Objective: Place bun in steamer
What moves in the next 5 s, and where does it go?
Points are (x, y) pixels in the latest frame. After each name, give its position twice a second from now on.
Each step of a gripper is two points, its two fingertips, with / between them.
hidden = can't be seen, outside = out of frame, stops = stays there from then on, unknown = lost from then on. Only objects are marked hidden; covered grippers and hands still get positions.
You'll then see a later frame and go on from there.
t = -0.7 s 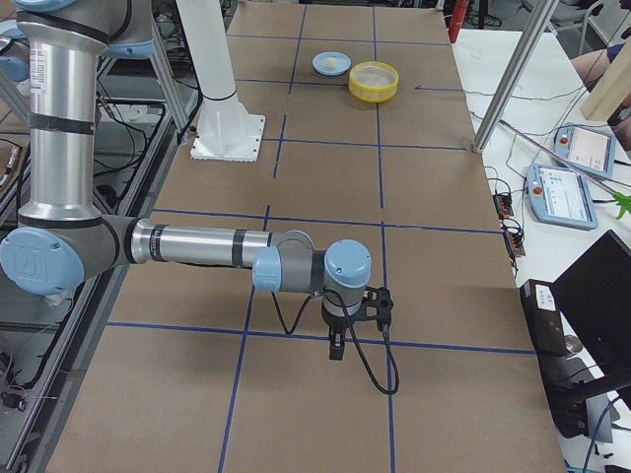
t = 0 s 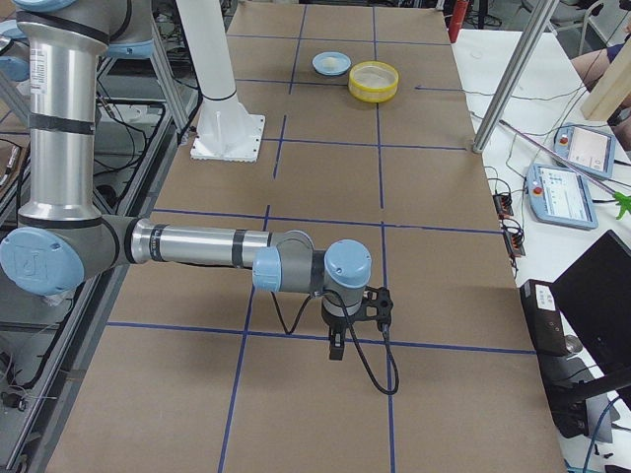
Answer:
white bun: (330, 62) (330, 62) (330, 62) (330, 62) (330, 62) (330, 62) (330, 62) (330, 62) (336, 60) (342, 58) (348, 55)
right gripper: outside outside outside (340, 58)/(341, 51) (336, 62)/(337, 55) (331, 66)/(332, 59) (329, 68)/(330, 61) (328, 68)/(330, 61) (334, 65)/(336, 59) (340, 62)/(342, 57) (347, 59)/(348, 54)

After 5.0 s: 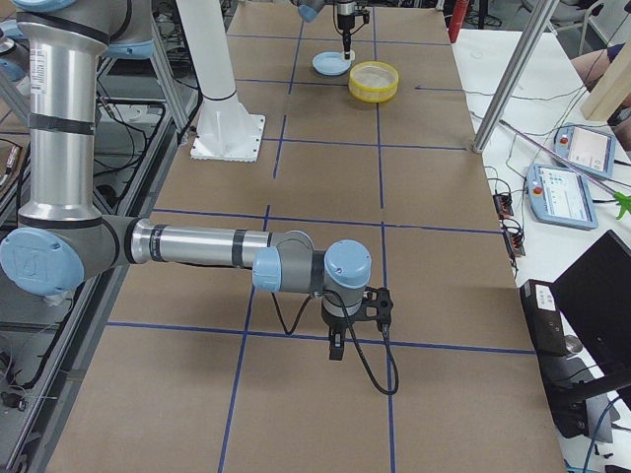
white bun: (348, 55) (363, 61) (368, 72) (369, 78) stops
right gripper: (347, 59)/(348, 54) (362, 65)/(363, 60) (367, 75)/(368, 70) (369, 81)/(370, 76) (369, 82)/(370, 76) outside outside outside outside outside outside

